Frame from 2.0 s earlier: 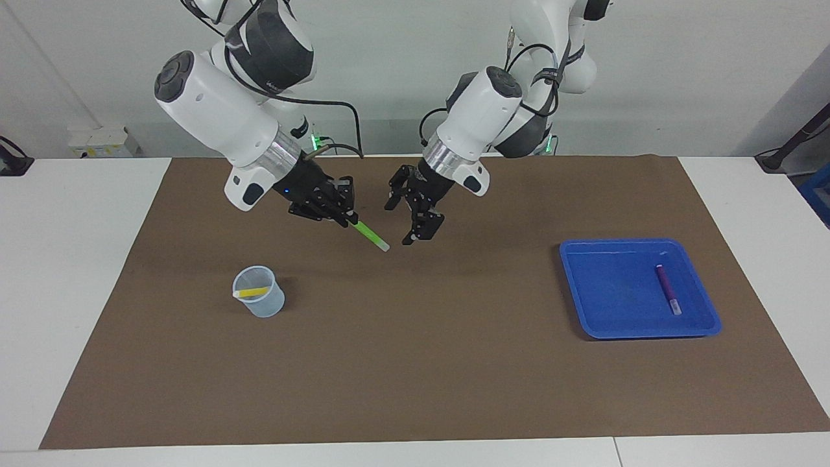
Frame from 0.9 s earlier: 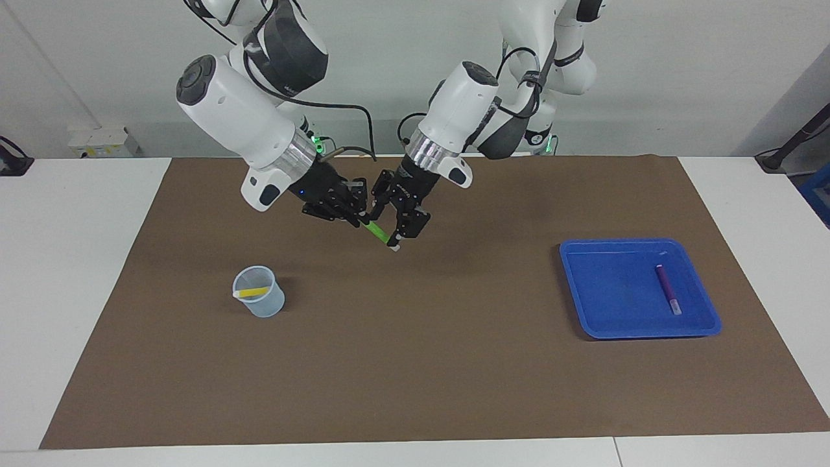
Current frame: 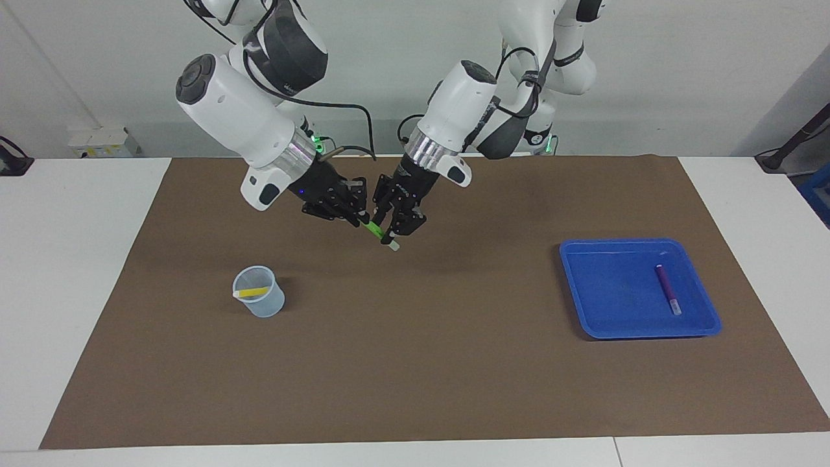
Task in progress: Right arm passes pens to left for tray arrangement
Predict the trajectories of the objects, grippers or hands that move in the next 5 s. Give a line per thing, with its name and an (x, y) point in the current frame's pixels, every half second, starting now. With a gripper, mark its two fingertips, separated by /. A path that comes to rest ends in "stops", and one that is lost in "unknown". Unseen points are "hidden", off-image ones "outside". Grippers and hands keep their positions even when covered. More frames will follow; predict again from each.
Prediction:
green pen: (375, 231) (373, 228) (375, 229) (386, 232) (409, 236) (443, 240) (500, 243) (557, 244) (611, 254) (638, 271) (647, 286)
robot's left gripper: (385, 244)/(374, 228) (380, 239)/(376, 234) (380, 239)/(377, 234) (387, 242)/(385, 237) (414, 248)/(414, 242) (442, 250)/(444, 244) (501, 250)/(505, 246) (559, 251)/(565, 249) (613, 255)/(619, 255) (640, 286)/(647, 285) (648, 293)/(655, 293)
robot's right gripper: (359, 223)/(367, 221) (358, 224)/(366, 222) (350, 226)/(369, 220) (300, 234)/(338, 221) (233, 248)/(276, 233) (215, 282)/(256, 262) (218, 292)/(256, 271) (213, 298)/(250, 275) (227, 305)/(254, 286) (231, 303)/(252, 289) (235, 300)/(248, 291)

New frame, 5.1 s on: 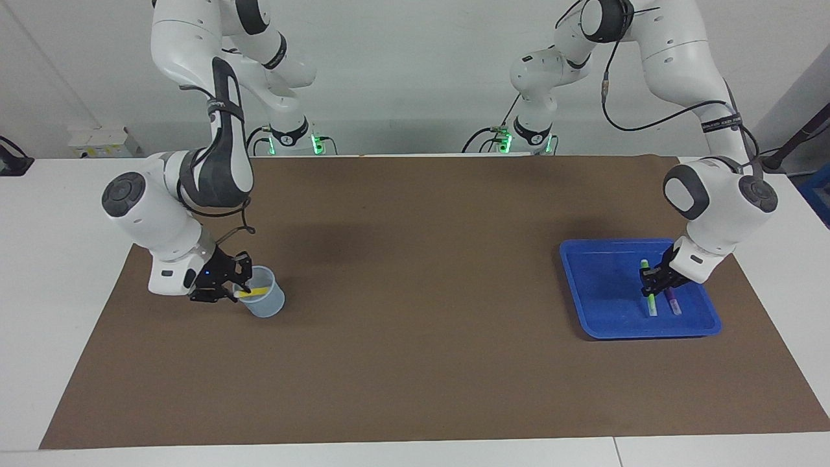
yellow pen: (254, 292) (254, 291) (252, 293) (247, 283) (256, 258) (288, 240) (336, 235) (376, 236) (396, 232) stops
robot's left gripper: (647, 294)/(653, 294) (640, 297)/(647, 296) (638, 297)/(644, 297) (639, 294)/(663, 294) (629, 295)/(657, 286) (598, 292)/(612, 271) (536, 284)/(541, 253) (481, 263)/(476, 229) (434, 253)/(416, 221) (418, 247)/(402, 215) (411, 245)/(392, 216)
robot's right gripper: (236, 299)/(248, 291) (236, 295)/(244, 289) (235, 291)/(243, 286) (228, 276)/(236, 271) (233, 245)/(241, 241) (268, 235)/(275, 232) (326, 225)/(333, 223) (360, 230)/(367, 229) (383, 223)/(389, 222) stops

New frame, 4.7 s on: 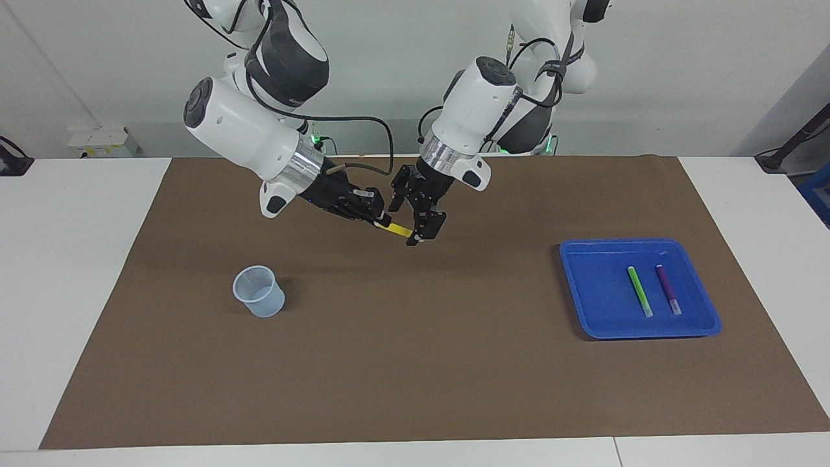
yellow pen: (398, 230) (397, 230) (396, 230) (396, 230) (398, 230) (415, 237) (471, 249) (535, 255) (581, 259) (600, 277) (607, 282)
robot's left gripper: (411, 244)/(393, 213) (408, 244)/(393, 222) (405, 242)/(395, 226) (402, 238)/(399, 233) (405, 240)/(401, 234) (417, 245)/(415, 240) (469, 263)/(470, 258) (541, 267)/(544, 263) (584, 266)/(589, 264) (594, 289)/(600, 288) (605, 291)/(611, 291)
robot's right gripper: (382, 224)/(388, 223) (381, 224)/(388, 223) (380, 224)/(387, 224) (379, 225)/(385, 225) (358, 227)/(380, 226) (268, 226)/(307, 221) (196, 210)/(241, 206) (197, 206)/(242, 202) (197, 206)/(242, 201) (197, 205)/(243, 201) (188, 204)/(235, 202)

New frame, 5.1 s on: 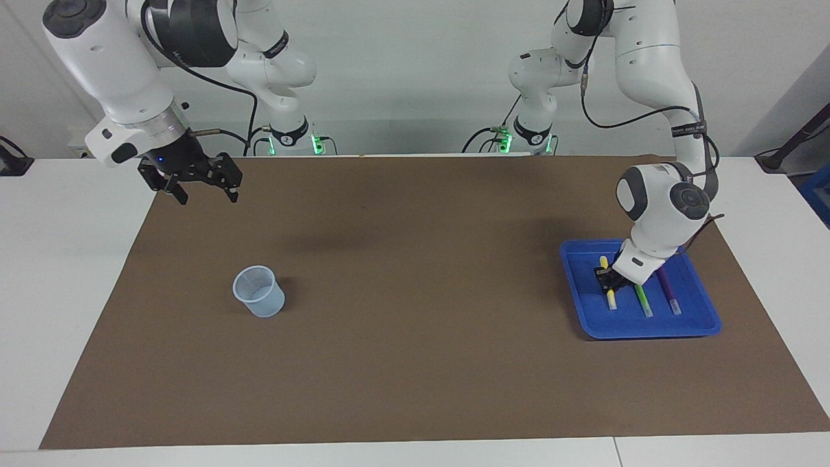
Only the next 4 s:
robot's left gripper: (606, 292)/(612, 291) (594, 291)/(621, 290) (602, 285)/(637, 283) (613, 247)/(650, 245) (628, 203)/(669, 200) (628, 173)/(670, 169) (626, 209)/(665, 204) (631, 192)/(671, 187) (632, 192)/(672, 187)

